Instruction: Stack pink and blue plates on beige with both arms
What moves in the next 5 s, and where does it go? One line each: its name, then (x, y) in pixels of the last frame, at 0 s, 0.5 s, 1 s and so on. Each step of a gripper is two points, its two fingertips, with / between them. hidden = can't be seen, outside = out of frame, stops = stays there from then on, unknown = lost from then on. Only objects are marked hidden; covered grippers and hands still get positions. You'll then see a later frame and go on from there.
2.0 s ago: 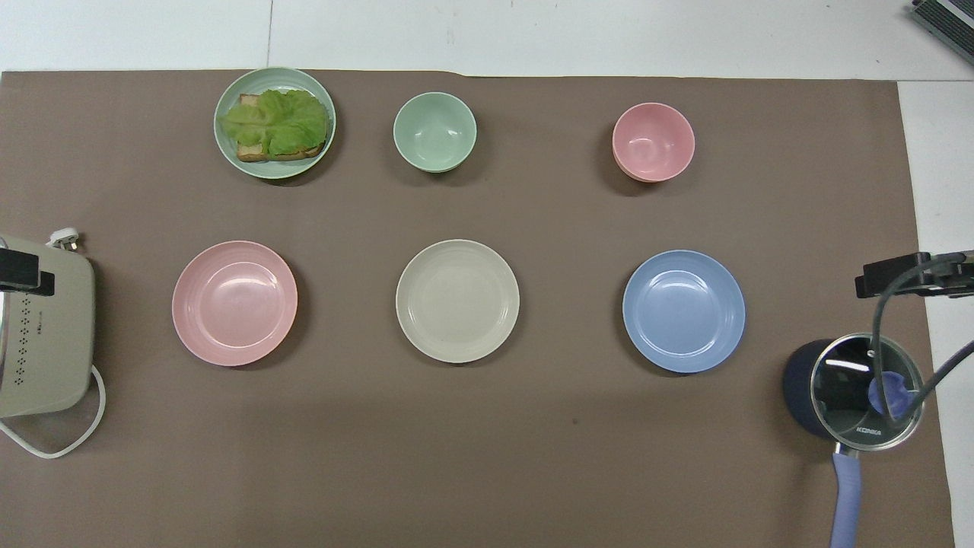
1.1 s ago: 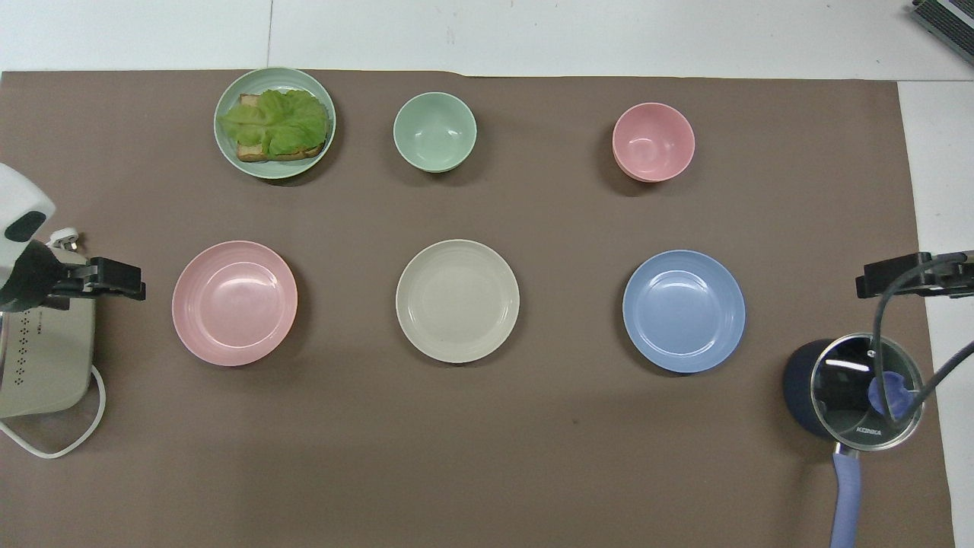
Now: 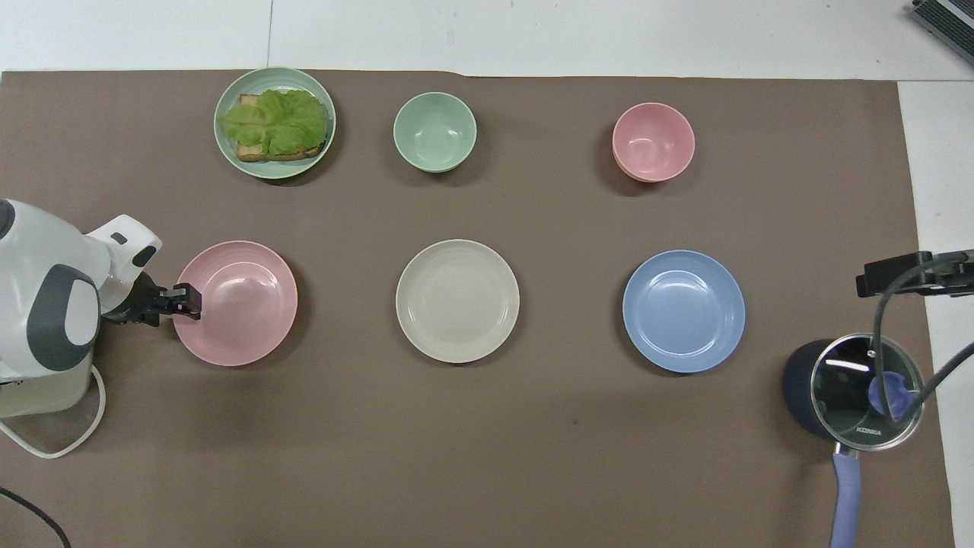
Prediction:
pink plate: (234, 303) (239, 303) (249, 284) (359, 268) (439, 275) (458, 293) (455, 301) stops
robot's left gripper: (199, 309)/(156, 316) (183, 312)/(179, 313) (185, 297)/(182, 298) (287, 286)/(285, 287) (390, 294)/(387, 295) (403, 313)/(400, 314) (411, 313)/(393, 321) (391, 291)/(342, 316) (223, 247)/(157, 268) (122, 226)/(41, 241) (57, 244)/outside

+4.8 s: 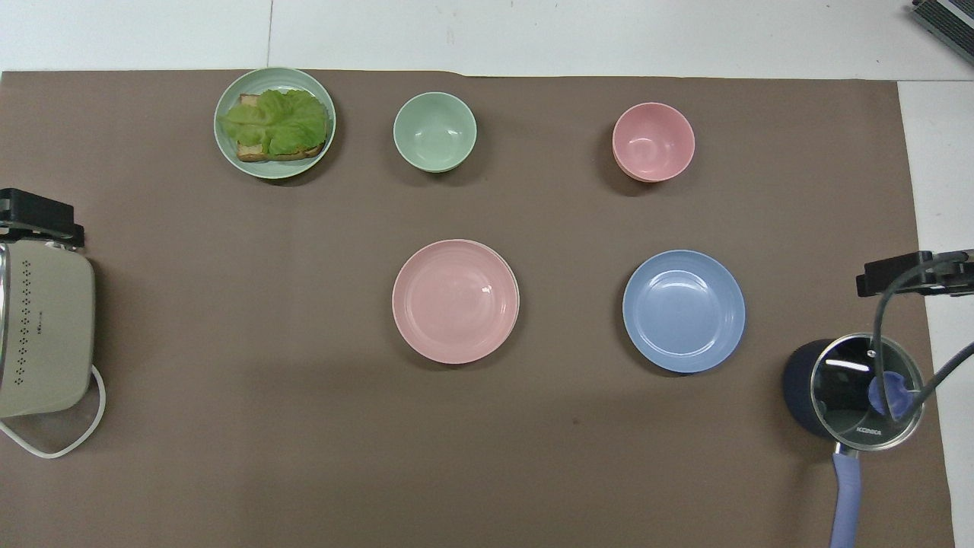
blue plate: (683, 311) (683, 311) (683, 311) (683, 311) (683, 311) (683, 311) (683, 311) (683, 311) (686, 312) (693, 311) (652, 291)
robot's left gripper: (80, 235)/outside (54, 247)/outside stops
robot's right gripper: (951, 286)/(865, 286) (951, 286)/(865, 286) (949, 285)/(862, 286) (902, 271)/(823, 276) (812, 280)/(749, 291) (783, 295)/(730, 306) (762, 302)/(715, 316) (757, 311)/(722, 320) (743, 316)/(732, 319) (756, 301)/(753, 301) (767, 286)/(764, 287)

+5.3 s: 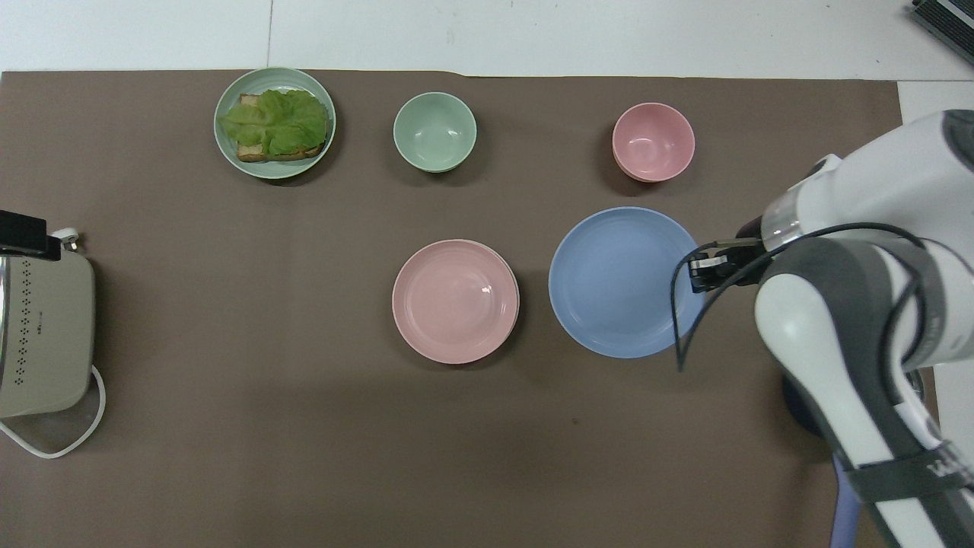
blue plate: (627, 282) (486, 268) (461, 290) (455, 298) stops
robot's right gripper: (696, 284)/(693, 284) (553, 289)/(550, 288) (521, 313)/(518, 312) (512, 321)/(509, 320) (518, 326)/(509, 323) (550, 312)/(500, 299) (630, 244)/(574, 236) (729, 246)/(665, 234) (819, 260)/(750, 247) (899, 266)/(822, 255) outside/(893, 264)

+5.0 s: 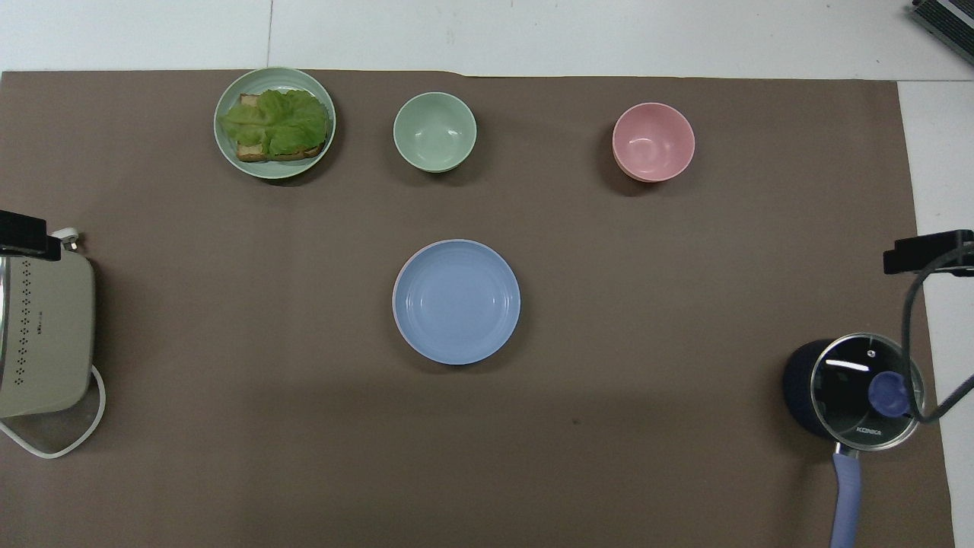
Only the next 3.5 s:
robot's right gripper: outside/(892, 262) (970, 283)/(878, 281) (961, 294)/(871, 291) (962, 305)/(872, 303) stops

